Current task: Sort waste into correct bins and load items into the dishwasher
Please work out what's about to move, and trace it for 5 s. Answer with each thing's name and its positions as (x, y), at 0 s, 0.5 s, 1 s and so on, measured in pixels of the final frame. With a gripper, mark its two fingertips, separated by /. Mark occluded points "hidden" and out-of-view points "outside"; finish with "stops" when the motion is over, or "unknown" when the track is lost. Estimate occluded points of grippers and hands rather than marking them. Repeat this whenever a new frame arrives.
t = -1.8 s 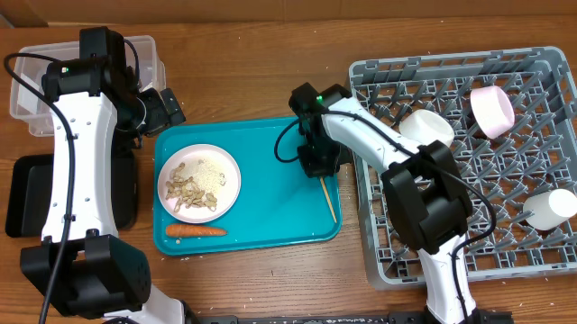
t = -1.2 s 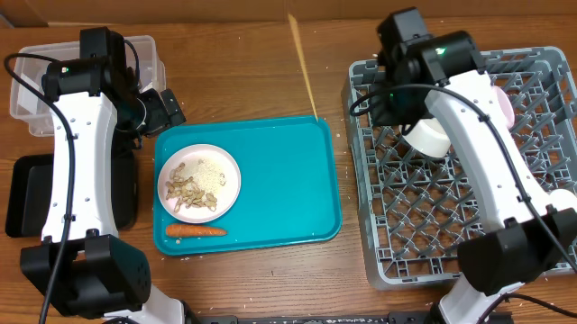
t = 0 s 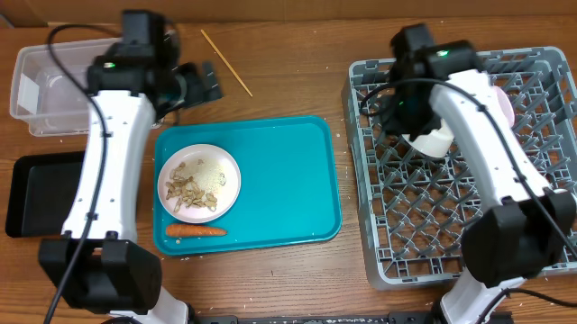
robot's left gripper: (179, 100)/(222, 84) (217, 73)/(246, 47) (220, 86)/(245, 59) (217, 85)/(242, 62) (219, 86)/(246, 67) (211, 88)/(243, 70) (211, 94)/(243, 79) (207, 106)/(240, 93) (223, 97)/(238, 91) (232, 94)/(238, 92) (234, 95)/(234, 95)
robot's right gripper: (391, 134)/(406, 132) (467, 98)/(494, 104) (472, 87)/(499, 95) (468, 88)/(494, 95) (466, 90)/(491, 97) stops

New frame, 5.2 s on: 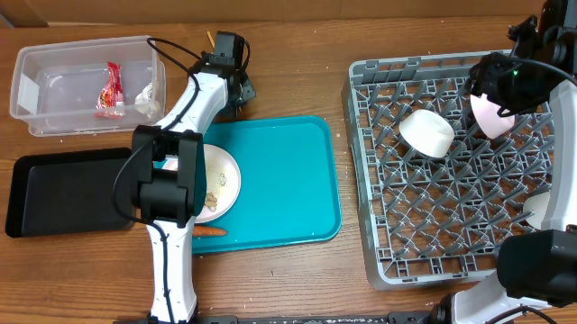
wooden chopstick: (225, 70) (236, 81) (228, 85) (225, 86) (225, 86) (228, 86) (232, 80) (253, 61) (281, 41) (285, 35) (285, 35)
robot's left gripper: (237, 100)/(237, 100) (251, 101)/(251, 101) (238, 94)/(250, 88) (219, 90)/(250, 69) (222, 93)/(244, 76) (233, 93)/(235, 91) (234, 90)/(234, 90) (245, 67)/(245, 67) (254, 90)/(254, 90) (254, 86)/(255, 85) (252, 51)/(278, 36)

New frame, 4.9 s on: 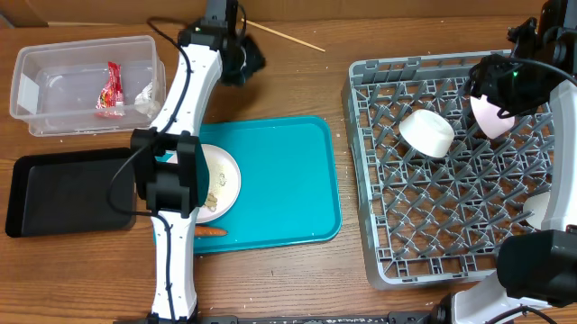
robot's left gripper: (252, 69)/(267, 59) (267, 9)/(297, 1) (264, 18)/(297, 11) (263, 23)/(297, 18) (261, 42)/(295, 40) (250, 61)/(285, 61) (263, 16)/(299, 18) (303, 36)/(336, 43) (300, 49)/(333, 56) (260, 35)/(299, 38) (256, 13)/(293, 14)
robot's right gripper: (463, 93)/(488, 101) (463, 93)/(488, 102) (462, 97)/(487, 105) (462, 100)/(487, 108) (461, 103)/(486, 111) stops

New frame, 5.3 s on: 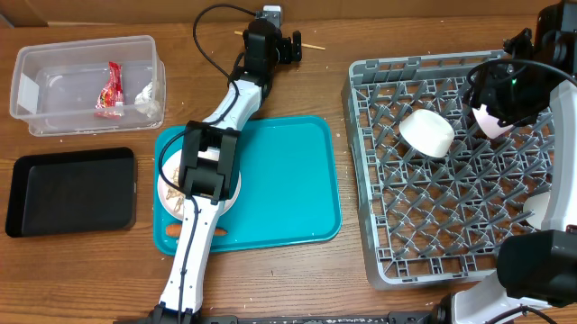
wooden chopstick: (279, 40) (279, 75) (279, 82) (279, 82) (279, 82) (279, 79) (276, 77) (266, 71) (275, 99) (294, 132) (301, 140)
robot's left gripper: (264, 32)/(298, 33) (259, 68)/(294, 70) (248, 47)/(288, 49) (248, 55)/(288, 58) (262, 81)/(294, 87) (275, 91)/(276, 91) (269, 82)/(269, 82) (265, 77)/(265, 77) (271, 112)/(272, 112) (290, 133)/(300, 132) (280, 131)/(299, 130)

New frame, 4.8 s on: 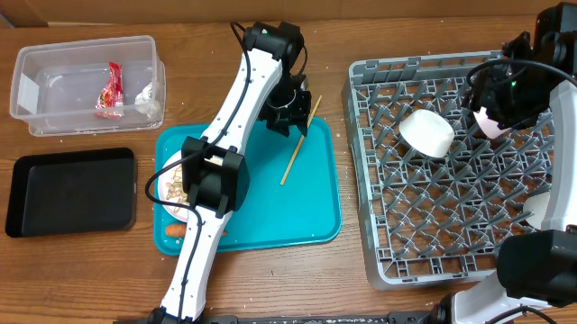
wooden chopstick: (301, 140) (301, 140) (301, 140) (301, 140) (301, 140) (303, 141) (307, 144) (332, 119) (376, 124) (390, 159) (386, 169)
robot's left gripper: (290, 134)/(306, 133) (235, 104)/(265, 98) (194, 122)/(228, 111) (116, 203)/(163, 178) (100, 208)/(140, 173) (100, 205)/(140, 171) (100, 204)/(140, 169) (99, 202)/(139, 168) stops
robot's right gripper: (461, 110)/(486, 118) (449, 109)/(479, 119) (383, 114)/(413, 117) (316, 115)/(349, 114) (287, 137)/(313, 139) (296, 151)/(313, 153) (309, 155)/(311, 155) (329, 128)/(330, 128) (381, 124)/(382, 124) (391, 165)/(392, 165) (369, 175)/(391, 173)

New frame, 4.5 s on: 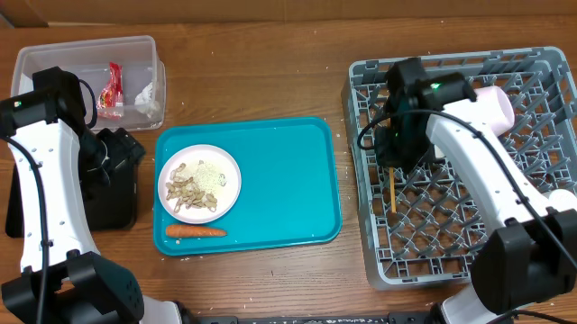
wooden chopstick: (390, 162) (385, 169) (380, 176) stops
pale pink plate: (199, 183) (199, 183) (199, 183) (199, 183) (199, 183) (202, 182) (196, 178) (189, 172) (148, 168) (122, 165) (99, 162)
rice and peanut shell scraps: (196, 185) (196, 185) (196, 185) (196, 185) (196, 185) (196, 184) (192, 181) (186, 176) (144, 172) (121, 176) (101, 181)
robot's left gripper: (99, 199)/(138, 164) (99, 198)/(138, 163) (125, 185)/(168, 157) (222, 176)/(267, 173) (237, 186)/(270, 186) (240, 183)/(247, 183) (234, 185)/(235, 185) (230, 174)/(230, 174) (192, 163)/(192, 163) (138, 150)/(138, 150) (124, 140)/(124, 140)
robot's right gripper: (389, 168)/(390, 168) (369, 174)/(391, 172) (439, 94)/(477, 103) (460, 110)/(502, 127) (455, 113)/(495, 130) stops

